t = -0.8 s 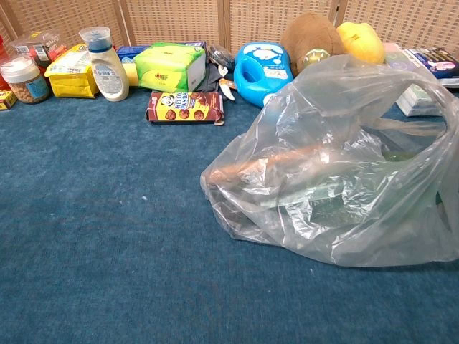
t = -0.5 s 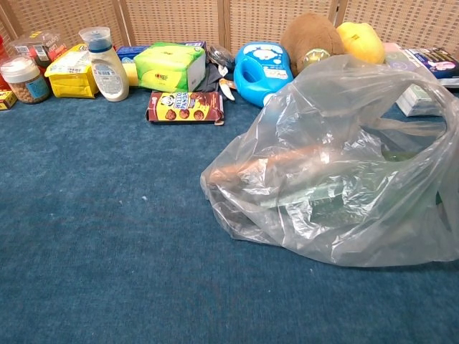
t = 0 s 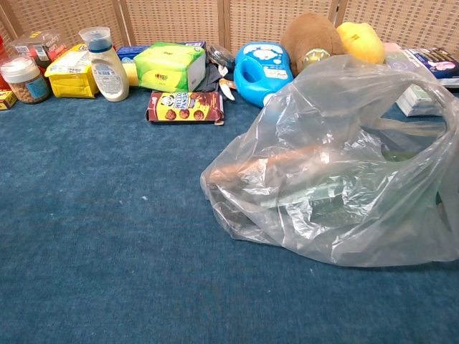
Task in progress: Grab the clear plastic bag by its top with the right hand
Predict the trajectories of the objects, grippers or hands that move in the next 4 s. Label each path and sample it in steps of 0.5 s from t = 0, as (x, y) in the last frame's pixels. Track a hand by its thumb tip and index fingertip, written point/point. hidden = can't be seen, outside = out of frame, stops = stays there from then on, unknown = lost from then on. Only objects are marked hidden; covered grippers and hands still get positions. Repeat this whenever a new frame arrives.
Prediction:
clear plastic bag with vegetables: (343, 172) (343, 172) (343, 172) (342, 173) (336, 174) (331, 167) (329, 138) (336, 119) (344, 107)
right robot hand: outside outside outside (421, 95)/(378, 112) (390, 50)/(335, 101) (366, 11)/(303, 69) (366, 0)/(307, 1) outside outside

